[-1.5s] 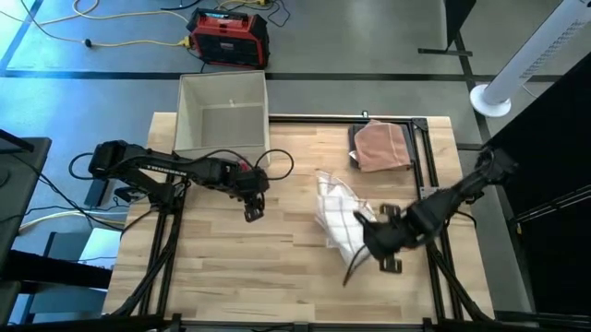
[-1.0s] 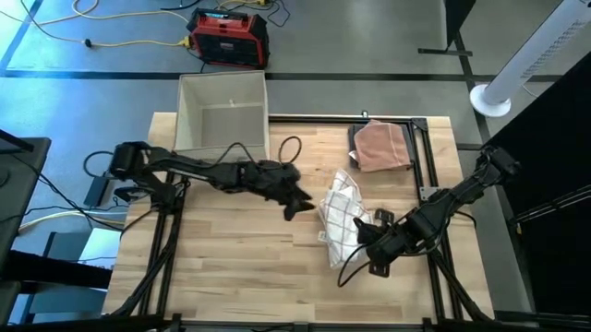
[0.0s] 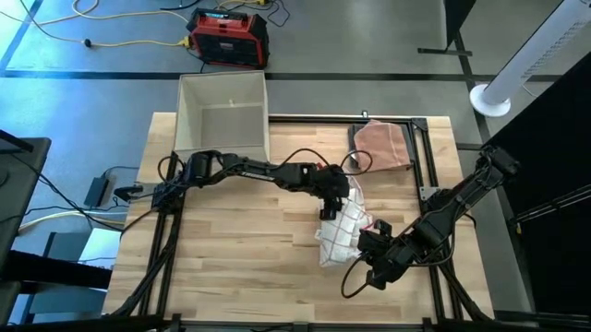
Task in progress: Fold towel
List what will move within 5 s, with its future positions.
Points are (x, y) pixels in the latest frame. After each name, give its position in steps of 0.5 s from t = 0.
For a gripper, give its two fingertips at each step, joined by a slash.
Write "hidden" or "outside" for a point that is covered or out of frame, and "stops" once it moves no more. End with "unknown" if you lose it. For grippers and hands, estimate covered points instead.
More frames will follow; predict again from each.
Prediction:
white checkered towel: (344, 221) (339, 211) (335, 201) (324, 196) (308, 205) (320, 239) (315, 248) (307, 248) (302, 242) (312, 211) (310, 223)
left gripper: (338, 203)/(341, 197) (320, 201)/(322, 196) (301, 199)/(302, 195) (268, 191)/(268, 186) (228, 187)/(228, 184) (248, 248)/(249, 244) (236, 264)/(238, 260) (228, 261)/(230, 257) (237, 246)/(238, 243) (247, 232)/(248, 228) (239, 247)/(241, 243)
right gripper: (358, 245)/(363, 230) (365, 227)/(369, 216) (372, 208)/(374, 202) (379, 197)/(380, 193) (380, 204)/(381, 198) (370, 239)/(369, 225) (361, 227)/(360, 203) (349, 212)/(349, 184) (335, 213)/(334, 189) (335, 186)/(341, 163) (329, 182)/(336, 155)

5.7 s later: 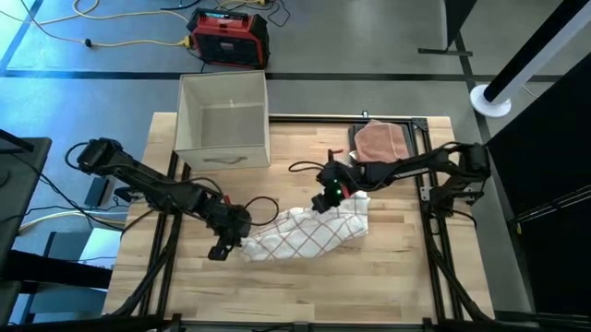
white checkered towel: (309, 227) (307, 212) (309, 218) (309, 218) (309, 218) (309, 218) (309, 217) (309, 217) (311, 220) stops
left gripper: (242, 246)/(243, 243) (244, 224)/(245, 220) (239, 249)/(240, 245) (239, 248)/(240, 244) (238, 248)/(239, 243) (236, 246)/(238, 239) (231, 239)/(234, 229) (225, 232)/(230, 218) (238, 245)/(243, 227) (259, 281)/(255, 260) (274, 290)/(265, 270)
right gripper: (325, 179)/(331, 153) (338, 196)/(350, 163) (353, 225)/(356, 201) (350, 224)/(353, 198) (348, 222)/(351, 195) (346, 222)/(349, 195) (346, 224)/(350, 206) (346, 226)/(352, 216) (359, 229)/(361, 224) (352, 215)/(353, 211) (351, 207)/(352, 203)

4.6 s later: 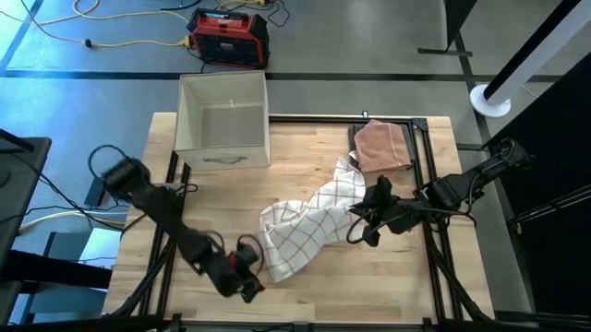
white checkered towel: (312, 221) (312, 221) (312, 221) (314, 217) (320, 213) (324, 221) (328, 229) (327, 226) stops
left gripper: (263, 290)/(258, 267) (277, 290)/(267, 271) (280, 279)/(275, 273) (261, 245)/(260, 241) (257, 233)/(258, 229) (263, 252)/(264, 248) (270, 266)/(272, 261) (271, 258)/(275, 249) (272, 250)/(277, 236) (277, 242)/(285, 226) (279, 238)/(289, 225)
right gripper: (349, 211)/(351, 207) (351, 206)/(353, 202) (351, 207)/(353, 203) (356, 213)/(357, 209) (370, 203)/(371, 200) (380, 230)/(380, 227) (382, 235)/(383, 232) (382, 229)/(383, 225) (382, 222)/(383, 219) (381, 219)/(383, 217) (379, 215)/(380, 212)

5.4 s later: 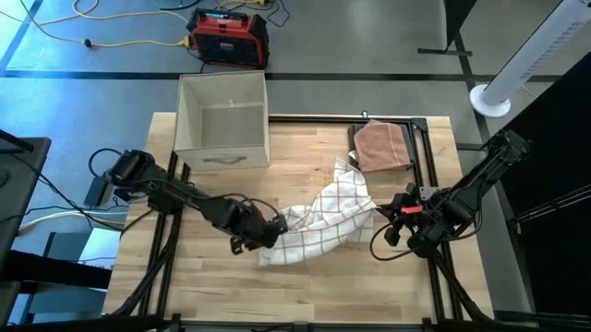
white checkered towel: (324, 221) (324, 221) (324, 221) (324, 221) (324, 221) (318, 217) (312, 213) (303, 207) (281, 197) (305, 222) (326, 224)
left gripper: (276, 238)/(287, 227) (277, 246)/(287, 235) (279, 247)/(287, 238) (281, 247)/(288, 240) (284, 247)/(288, 243) (263, 233)/(266, 229) (243, 219)/(244, 216) (219, 203)/(220, 199) (185, 178)/(186, 173) (168, 184)/(170, 179) (191, 160)/(192, 156)
right gripper: (375, 209)/(377, 207) (375, 209)/(377, 207) (375, 210)/(377, 207) (375, 211)/(377, 207) (375, 211)/(377, 207) (371, 203)/(373, 199) (368, 195)/(369, 191) (366, 189)/(368, 185) (375, 192)/(376, 188) (440, 223)/(440, 218) (457, 184)/(458, 179)

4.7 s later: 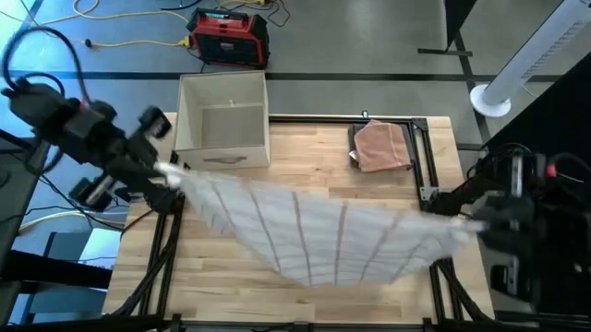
white checkered towel: (321, 231) (330, 219) (337, 204) (335, 205) (333, 208) (334, 205) (335, 199) (336, 193) (333, 207) (330, 210) (326, 212)
left gripper: (163, 176)/(165, 172) (209, 149)/(210, 146) (240, 140)/(239, 137) (262, 154)/(262, 150) (274, 162)/(274, 158) (278, 162)/(278, 158) (282, 157)/(282, 154) (282, 157)/(282, 153) (276, 189)/(276, 186) (277, 209)/(277, 205) (278, 228)/(278, 225)
right gripper: (473, 228)/(473, 222) (446, 155)/(448, 150) (425, 135)/(428, 131) (402, 164)/(404, 161) (395, 176)/(397, 172) (401, 168)/(403, 165) (410, 151)/(412, 147) (416, 133)/(418, 129) (399, 175)/(401, 172) (389, 198)/(391, 195) (379, 221)/(381, 218)

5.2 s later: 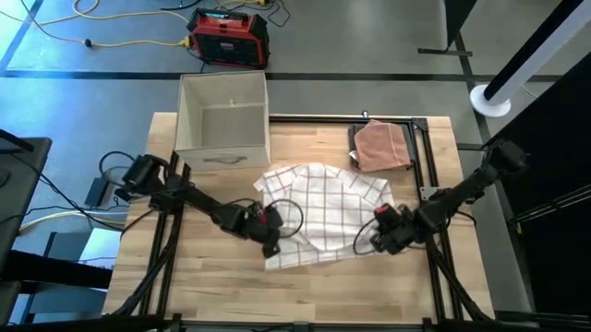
white checkered towel: (325, 213) (300, 252) (306, 250) (309, 237) (312, 224) (312, 224) (310, 239) (308, 248) (307, 253) stops
left gripper: (278, 236)/(279, 232) (246, 277)/(247, 273) (239, 216)/(240, 212) (238, 189)/(238, 185) (236, 162)/(235, 158) (239, 169)/(238, 165) (237, 217)/(238, 213) (234, 252)/(236, 248) (230, 279)/(233, 274) (230, 293)/(233, 286) (244, 255)/(246, 244)
right gripper: (375, 231)/(377, 227) (367, 276)/(368, 272) (373, 207)/(375, 204) (382, 179)/(384, 176) (390, 151)/(393, 148) (391, 164)/(393, 161) (385, 223)/(387, 219) (377, 259)/(379, 254) (369, 281)/(371, 273) (363, 292)/(364, 281) (362, 261)/(362, 248)

